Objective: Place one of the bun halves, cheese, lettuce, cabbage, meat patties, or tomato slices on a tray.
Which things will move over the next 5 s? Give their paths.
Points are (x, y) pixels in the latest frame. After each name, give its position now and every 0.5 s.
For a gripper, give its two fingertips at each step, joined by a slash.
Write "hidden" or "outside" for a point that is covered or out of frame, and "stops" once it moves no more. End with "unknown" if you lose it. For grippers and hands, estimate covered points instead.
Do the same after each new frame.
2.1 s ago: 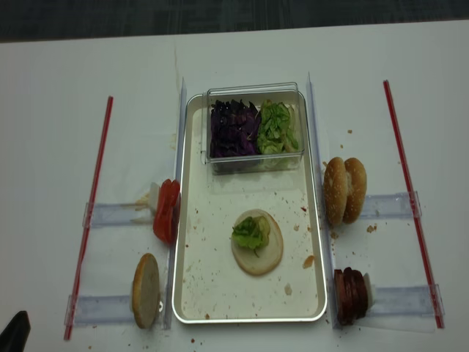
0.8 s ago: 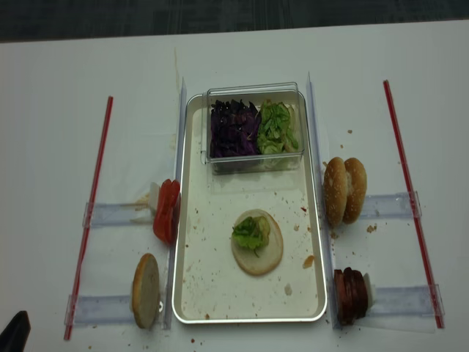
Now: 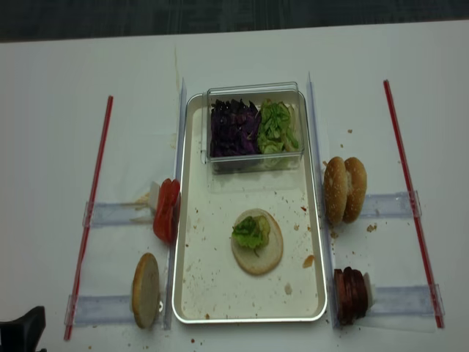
robot's left gripper: outside outside/(30, 322) outside/(32, 308) (7, 242)/(49, 239) (24, 203)/(62, 200) (48, 184)/(85, 184) (133, 192)/(169, 200) (165, 198)/(201, 205) (170, 217)/(201, 225) (161, 212)/(191, 220) (167, 213)/(179, 216)

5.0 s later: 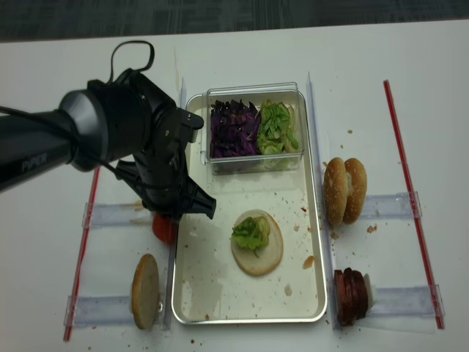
red tomato slices: (171, 212) (171, 212) (169, 206) (201, 209) (256, 228) (267, 225) (263, 238) (262, 239) (259, 238) (254, 236) (252, 235)
robot's left gripper: (167, 213)/(179, 216) (171, 213)/(173, 214) (171, 204)/(173, 204) (198, 204)/(200, 205) (285, 219)/(287, 219) (300, 222)/(301, 222) (294, 234)/(295, 234) (292, 235)/(294, 235) (289, 235)/(297, 235) (280, 235)/(306, 235) (277, 234)/(309, 234)

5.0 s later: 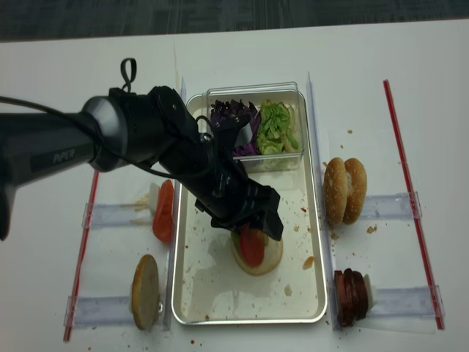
robot's left gripper: (277, 234)/(309, 234) (264, 222)/(295, 220) (246, 214)/(277, 210) (248, 194)/(280, 192) (222, 172)/(256, 176) (146, 169)/(181, 180) (77, 156)/(114, 157) (27, 167)/(67, 165) (13, 244)/(55, 242) (2, 302)/(47, 299) outside/(34, 299)

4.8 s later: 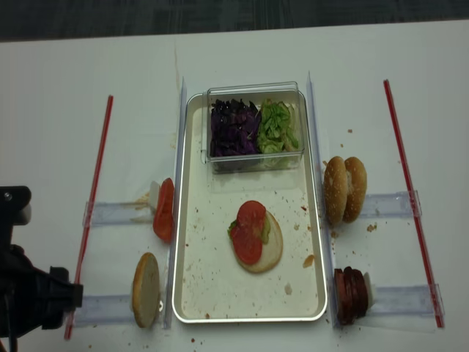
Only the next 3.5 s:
robot's left gripper: outside/(41, 295) outside/(25, 307) outside/(0, 307) outside stops

